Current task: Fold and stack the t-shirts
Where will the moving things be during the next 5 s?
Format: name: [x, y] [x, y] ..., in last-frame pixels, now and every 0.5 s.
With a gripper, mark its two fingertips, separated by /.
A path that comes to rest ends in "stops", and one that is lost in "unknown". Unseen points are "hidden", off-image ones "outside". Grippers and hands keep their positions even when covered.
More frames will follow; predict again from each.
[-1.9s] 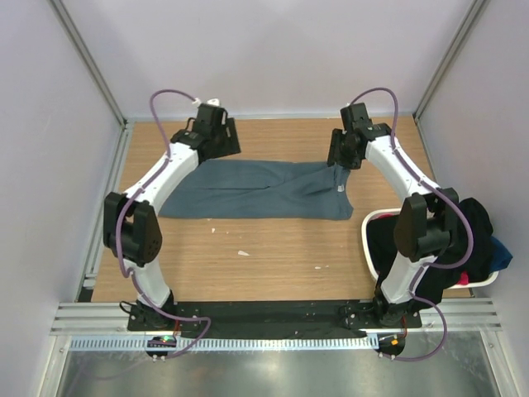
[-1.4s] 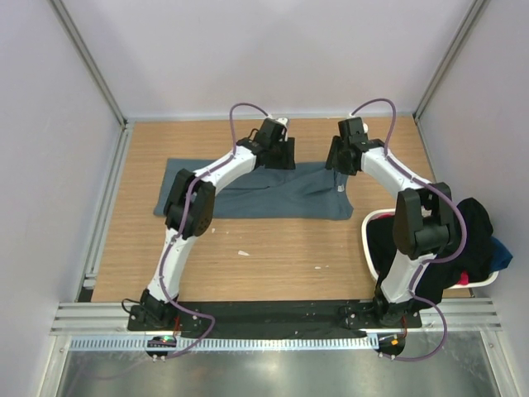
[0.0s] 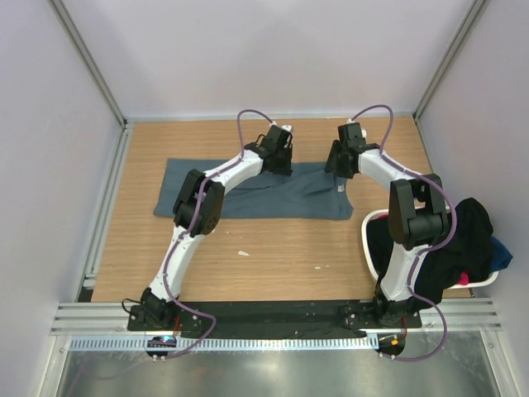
robot's left gripper: [291, 173]/[291, 173] [286, 167]/[287, 167] [281, 160]/[281, 160] [275, 158]/[275, 158] [270, 161]/[270, 161] [262, 163]/[262, 163] [262, 159]/[263, 159] [262, 159]/[263, 159] [272, 167]/[273, 166] [267, 171]/[275, 171] [183, 145]/[210, 137]
robot's right gripper: [328, 171]/[339, 175] [328, 171]/[339, 175] [328, 173]/[339, 176] [328, 174]/[338, 178] [327, 174]/[338, 178] [326, 173]/[336, 176] [314, 159]/[323, 161] [306, 165]/[312, 167] [311, 165]/[315, 166] [306, 142]/[329, 147] [283, 165]/[309, 174]

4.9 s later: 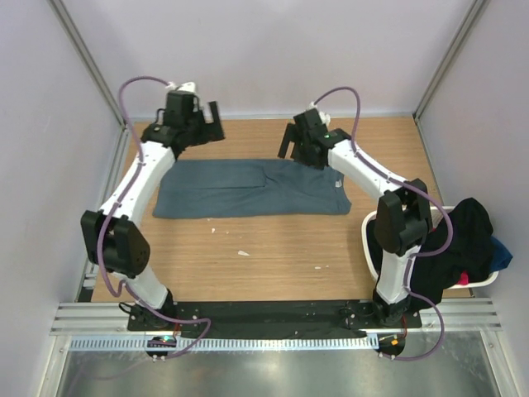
blue-gray t-shirt: [253, 188] [253, 188] [250, 188] [254, 201] [259, 212] [261, 217] [261, 218] [258, 214] stops
robot's left gripper: [196, 139]/[224, 133] [176, 189]/[200, 178] [174, 205]/[196, 191] [202, 247]/[224, 232] [232, 277]/[253, 257] [222, 241]/[252, 233] [234, 255]/[262, 259] [236, 273]/[264, 266] [243, 270]/[272, 265] [225, 214]/[255, 206] [212, 275]/[232, 265]
robot's right gripper: [284, 156]/[309, 165] [291, 180]/[313, 191] [293, 173]/[315, 185] [278, 149]/[300, 158] [259, 148]/[281, 154] [264, 143]/[289, 146] [263, 167]/[287, 169] [255, 158]/[278, 160] [249, 156]/[272, 158] [253, 113]/[280, 116] [287, 250]/[311, 254]

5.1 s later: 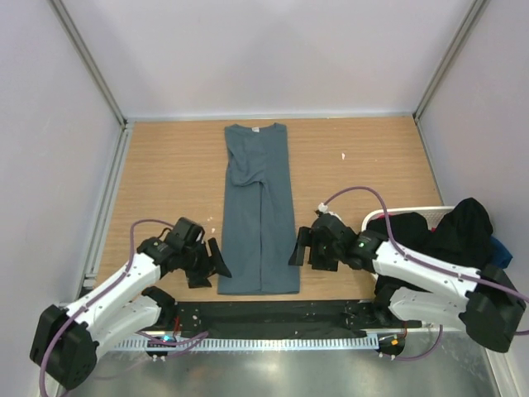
blue-gray t-shirt: [259, 213] [259, 213] [259, 213] [259, 213] [259, 203] [259, 190] [259, 183] stops
robot's left gripper: [212, 284]/[230, 274] [213, 292]/[227, 283] [218, 292]/[225, 288] [219, 286]/[219, 286] [225, 243]/[225, 243] [224, 211]/[224, 211] [225, 204]/[225, 204] [225, 198]/[226, 198] [228, 195]/[229, 195] stops
robot's right gripper: [290, 262]/[312, 266] [290, 281]/[306, 286] [292, 285]/[300, 288] [294, 287]/[294, 287] [284, 240]/[284, 240] [289, 204]/[289, 204] [290, 202]/[290, 202] [288, 195]/[289, 195] [291, 196]/[291, 196] [287, 186]/[288, 186] [288, 190]/[289, 190]

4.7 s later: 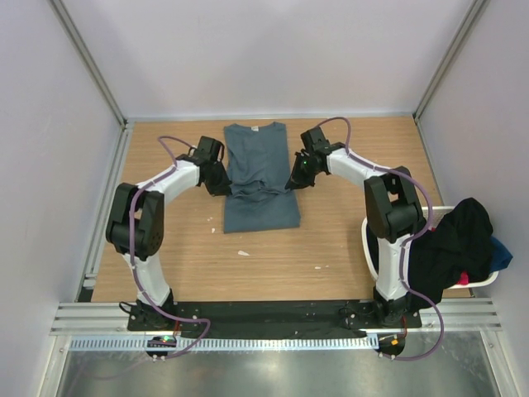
robot's left gripper: [231, 193]/[231, 193] [230, 191]/[230, 190] [228, 182]/[229, 182] [228, 180]/[229, 179] [210, 171]/[234, 161] [232, 179]/[233, 179] [233, 186]/[233, 186] [231, 183]/[232, 183] [213, 168]/[235, 159] [207, 220]/[227, 210] [215, 224]/[229, 217]
robot's right gripper: [288, 188]/[288, 188] [288, 189]/[289, 189] [288, 183]/[288, 183] [284, 179]/[289, 181] [279, 158]/[302, 165] [282, 171]/[284, 172] [288, 176]/[290, 176] [289, 175]/[290, 175] [279, 157]/[303, 161] [290, 213]/[315, 219] [289, 215]/[309, 221]

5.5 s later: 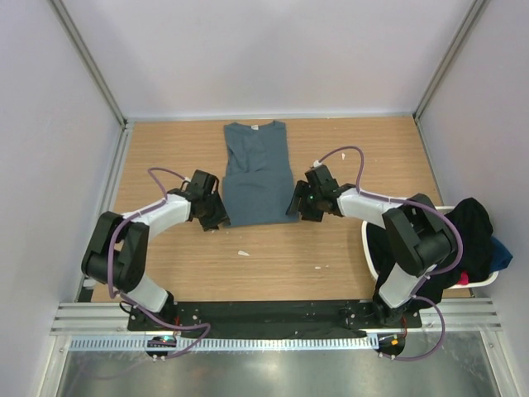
blue-gray t-shirt: [259, 175] [259, 177] [266, 202] [271, 230] [267, 229] [267, 219] [268, 215] [269, 212] [268, 206] [265, 197] [263, 194]
robot's left gripper: [219, 227]/[229, 222] [225, 225]/[225, 224] [233, 249]/[234, 249] [231, 281]/[231, 281] [232, 264]/[232, 264] [224, 236]/[225, 236] [226, 216]/[226, 216] [225, 205]/[225, 205] [222, 199]/[222, 199] [220, 197]/[220, 197] [204, 178]/[223, 167]
robot's right gripper: [288, 213]/[302, 218] [292, 218]/[293, 219] [302, 246]/[302, 246] [312, 281]/[312, 281] [310, 262]/[310, 262] [312, 226]/[312, 226] [312, 204]/[312, 204] [306, 188]/[306, 188] [293, 176]/[293, 176] [283, 165]/[283, 165] [271, 144]/[291, 147]

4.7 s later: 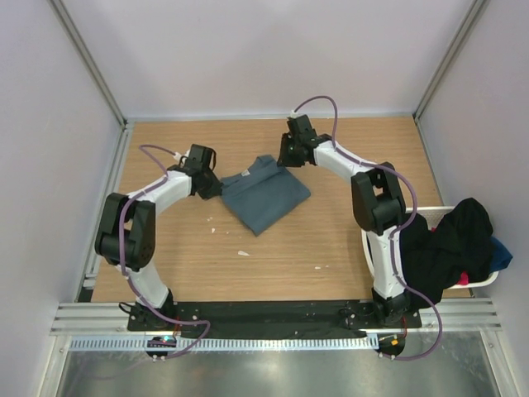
robot's left gripper: [219, 193]/[219, 192] [208, 180]/[222, 170] [232, 195]/[233, 195] [232, 187]/[232, 187] [227, 176]/[228, 176] [229, 172]/[233, 171] [232, 210]/[232, 210] [232, 209]/[232, 209] [215, 168]/[238, 160] [197, 165]/[222, 153] [206, 189]/[227, 179]
robot's right gripper: [279, 163]/[285, 164] [275, 149]/[287, 151] [272, 169]/[274, 169] [273, 160]/[274, 161] [283, 176]/[283, 176] [277, 155]/[279, 156] [278, 171]/[280, 171] [284, 168]/[286, 168] [277, 133]/[302, 133] [292, 169]/[317, 172] [289, 190]/[312, 196]

